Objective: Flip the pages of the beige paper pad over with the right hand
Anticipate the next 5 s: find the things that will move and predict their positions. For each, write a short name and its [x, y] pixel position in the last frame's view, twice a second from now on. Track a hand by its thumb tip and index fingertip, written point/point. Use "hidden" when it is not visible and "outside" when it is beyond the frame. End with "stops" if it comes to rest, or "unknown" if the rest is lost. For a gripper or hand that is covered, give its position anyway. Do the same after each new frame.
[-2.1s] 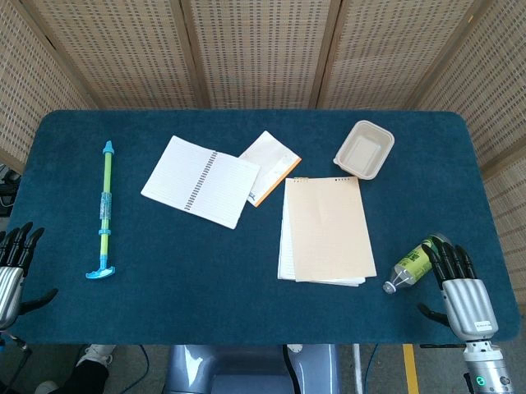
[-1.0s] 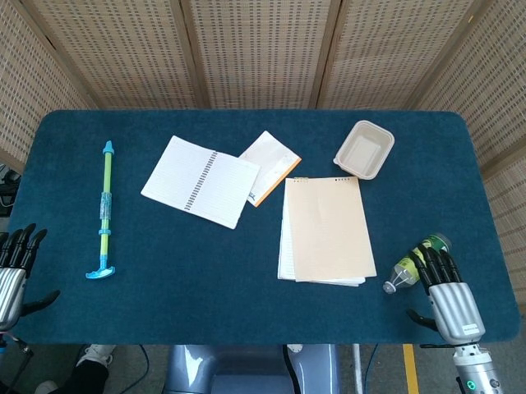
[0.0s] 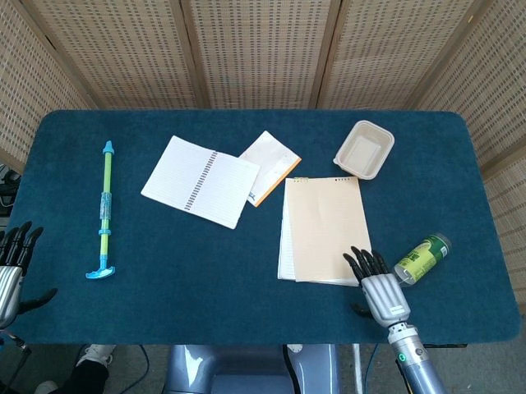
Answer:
beige paper pad: [325, 231] [325, 231] [325, 231] [325, 231] [325, 228] [324, 227] [321, 226] [318, 225] [317, 223] [316, 220] [318, 230]
left robot hand: [56, 289]/[42, 227] [58, 289]/[44, 228] [59, 290]/[48, 229] [61, 291]/[50, 230] [62, 291]/[53, 231] [63, 291]/[53, 231] [64, 292]/[55, 231] [65, 292]/[56, 232] [66, 292]/[57, 233] [67, 293]/[59, 233] [69, 294]/[62, 233]
right robot hand: [351, 305]/[344, 254] [348, 295]/[341, 249] [351, 291]/[344, 246] [351, 286]/[344, 244] [349, 282]/[344, 240] [350, 277]/[341, 237] [340, 273]/[330, 233] [333, 270]/[322, 229] [329, 264]/[318, 224] [327, 258]/[316, 221] [332, 250]/[326, 239]

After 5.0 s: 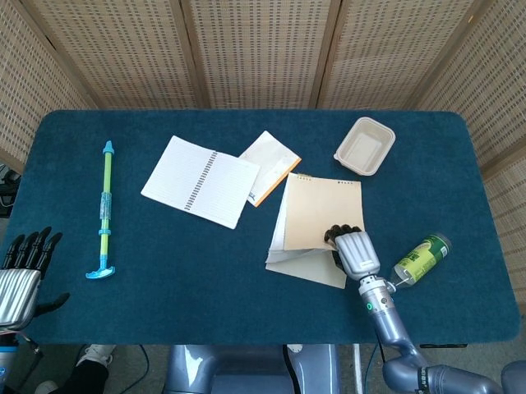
beige paper pad: [318, 229] [319, 247] [322, 276] [333, 300] [343, 307] [345, 312] [333, 300] [334, 294] [335, 276] [333, 265] [332, 255]
plastic bottle with green label: [419, 262] [419, 262] [419, 262] [420, 262] [425, 266] [433, 274] [440, 280] stops
left robot hand: [69, 294]/[62, 233] [70, 294]/[62, 234] [70, 294]/[62, 234] [69, 294]/[61, 234] [68, 294]/[59, 233] [68, 294]/[59, 234] [67, 293]/[58, 233] [68, 291]/[59, 231] [64, 289]/[54, 229] stops
right robot hand: [332, 249]/[325, 238] [337, 265]/[329, 256] [347, 292]/[336, 281] [361, 318]/[348, 306] [370, 326]/[360, 314] [373, 328]/[361, 316] [361, 297]/[350, 286] [364, 252]/[357, 243] [364, 210]/[358, 201] [355, 188]/[348, 177] [350, 170]/[344, 160]

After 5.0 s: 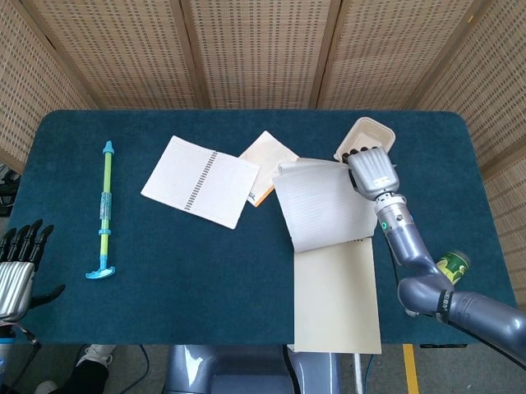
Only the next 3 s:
beige paper pad: [332, 254] [331, 254] [330, 253] [326, 255] [324, 246] stops
left robot hand: [65, 286]/[53, 226] [70, 286]/[60, 227] [70, 286]/[60, 227] [71, 286]/[63, 227] [74, 288]/[67, 229] [76, 291]/[69, 231] [73, 294]/[67, 234]
right robot hand: [349, 169]/[344, 159] [338, 167]/[333, 156] [332, 166]/[326, 153] [326, 175]/[320, 156] [330, 192]/[318, 140] [354, 219]/[343, 164] [401, 269]/[395, 213]

